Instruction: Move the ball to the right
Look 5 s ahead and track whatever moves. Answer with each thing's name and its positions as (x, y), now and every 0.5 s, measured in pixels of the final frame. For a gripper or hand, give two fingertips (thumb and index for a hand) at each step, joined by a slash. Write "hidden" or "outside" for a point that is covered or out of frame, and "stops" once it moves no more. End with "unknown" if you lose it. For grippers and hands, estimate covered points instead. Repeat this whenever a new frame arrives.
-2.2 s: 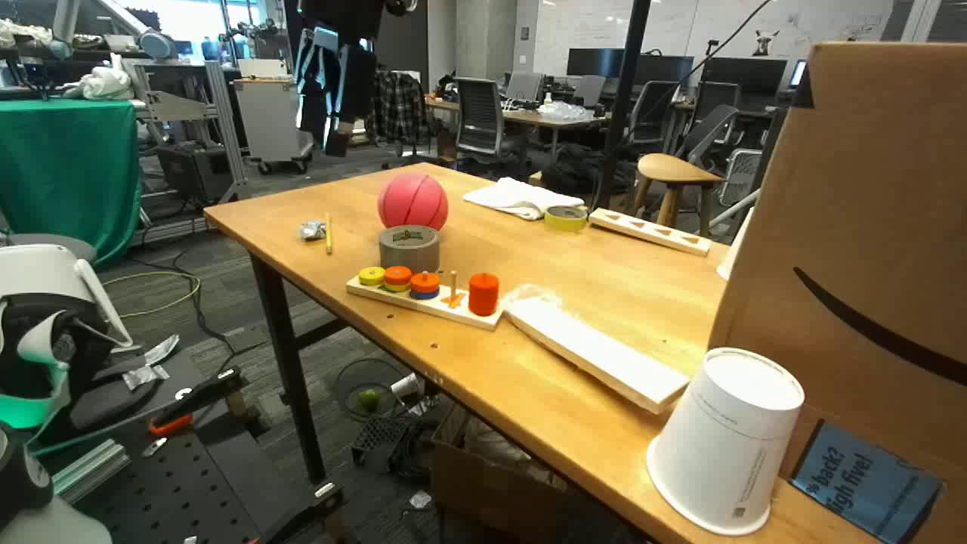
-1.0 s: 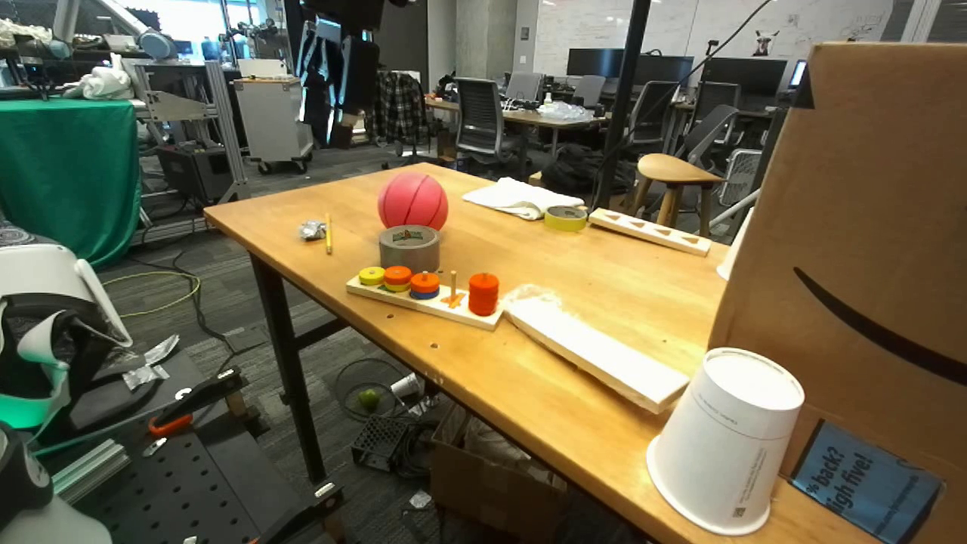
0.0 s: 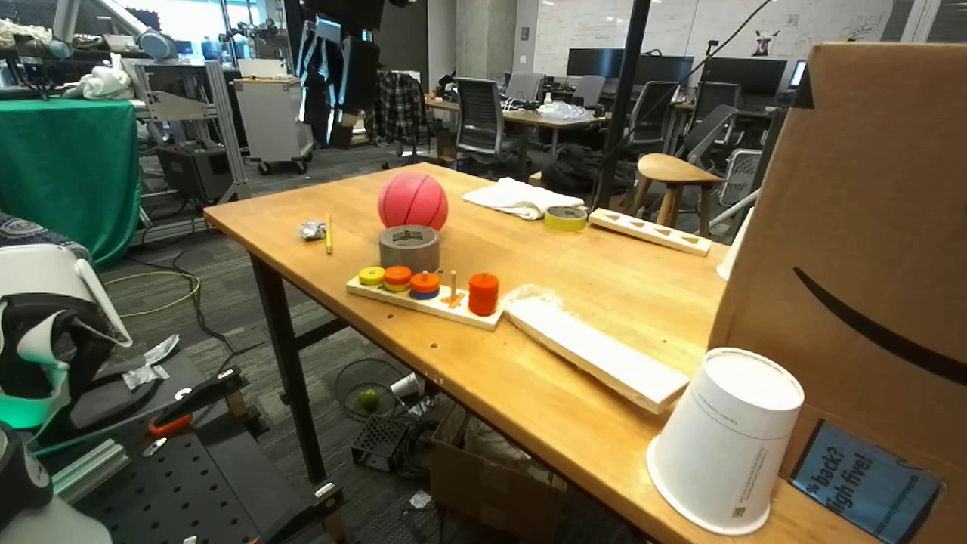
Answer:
pink mini basketball: (413, 206) (413, 206) (413, 206) (413, 206) (413, 206) (413, 206) (413, 206) (413, 206) (413, 206) (431, 210) (461, 219)
hand on the left: outside outside outside (88, 187)/(85, 204) (107, 219)/(99, 232) (118, 236)/(106, 246) (109, 225)/(95, 235) (83, 237)/(70, 244) outside outside outside
gripper: (339, 149)/(312, 128) (338, 165)/(310, 143) (304, 158)/(265, 146) (302, 128)/(260, 124) (346, 138)/(306, 132) (359, 180)/(324, 170) (355, 181)/(317, 172) (352, 195)/(308, 188) (360, 201)/(316, 192) (398, 203)/(355, 192) (455, 191)/(408, 189)

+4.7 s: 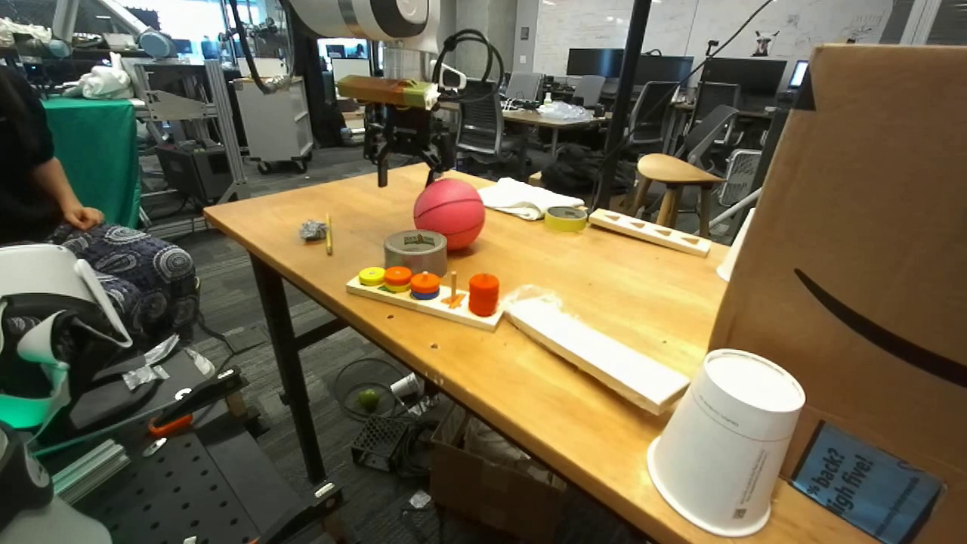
pink mini basketball: (449, 215) (471, 223) (472, 222) (463, 221) (451, 218) (426, 214) (403, 212) (421, 215) (479, 226) (487, 237) (488, 237)
hand on the left: outside outside outside outside (57, 201)/(54, 219) (93, 226)/(84, 240) (69, 232)/(57, 240) (55, 181)/(41, 196) (35, 179)/(20, 194) (26, 215)/(11, 230) (12, 234)/(3, 242)
gripper: (428, 195)/(384, 187) (449, 198)/(400, 197) (398, 208)/(353, 207) (347, 176)/(306, 167) (336, 167)/(294, 154) (351, 159)/(309, 147) (352, 196)/(313, 180) (393, 197)/(351, 189) (459, 111)/(414, 127) (424, 142)/(382, 157) (394, 193)/(353, 196)

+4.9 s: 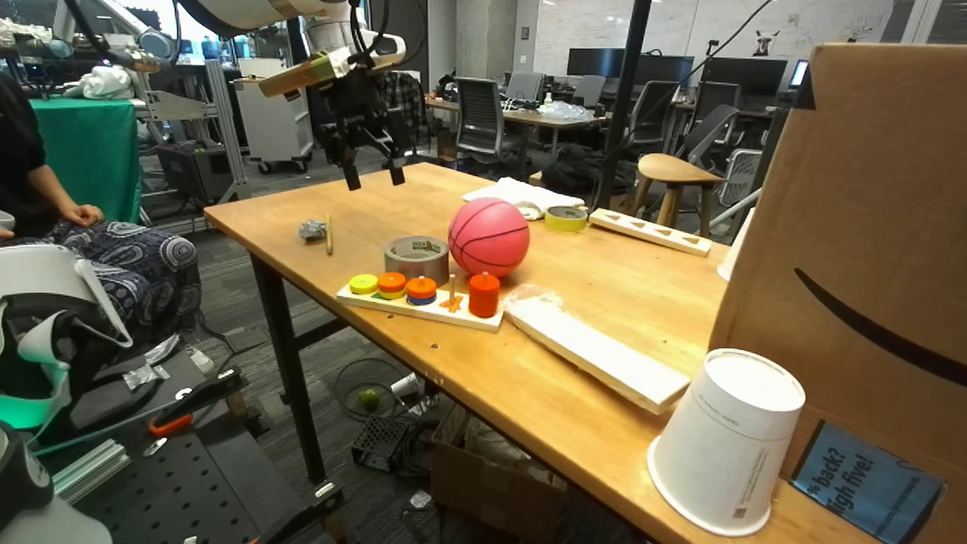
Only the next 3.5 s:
pink mini basketball: (488, 237) (487, 236) (486, 236) (494, 239) (540, 251) (597, 272) (654, 302) (603, 280)
gripper: (399, 183)/(358, 189) (395, 207)/(354, 203) (408, 216)/(364, 205) (448, 222)/(400, 215) (475, 146)/(425, 162) (391, 136)/(348, 151) (355, 160)/(311, 165) (347, 175)/(303, 173)

